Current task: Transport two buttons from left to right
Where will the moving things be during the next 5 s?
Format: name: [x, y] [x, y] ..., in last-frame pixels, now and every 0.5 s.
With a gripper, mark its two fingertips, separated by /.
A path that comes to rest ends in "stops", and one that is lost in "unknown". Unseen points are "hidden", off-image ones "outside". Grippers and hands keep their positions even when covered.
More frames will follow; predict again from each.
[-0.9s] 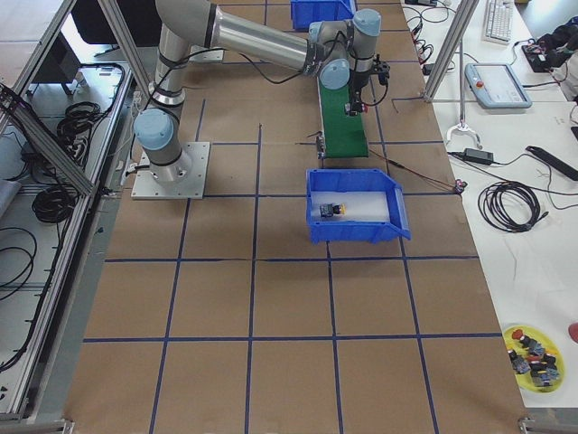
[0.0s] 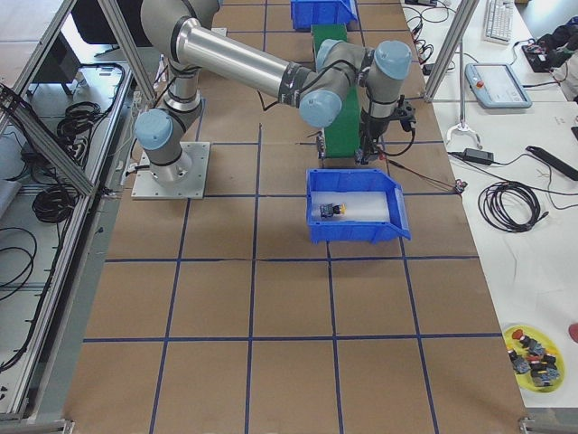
red-capped push button: [368, 156] [368, 174] [368, 192] [368, 208] stops
robot's right gripper: [362, 152]/[365, 162] [363, 184]/[365, 194] [363, 198]/[365, 208] [362, 205]/[364, 215] [361, 203]/[364, 214] [364, 196]/[369, 216] [372, 180]/[379, 203] [362, 138]/[368, 162] [347, 83]/[346, 102] [310, 56]/[309, 74] [300, 55]/[300, 73]

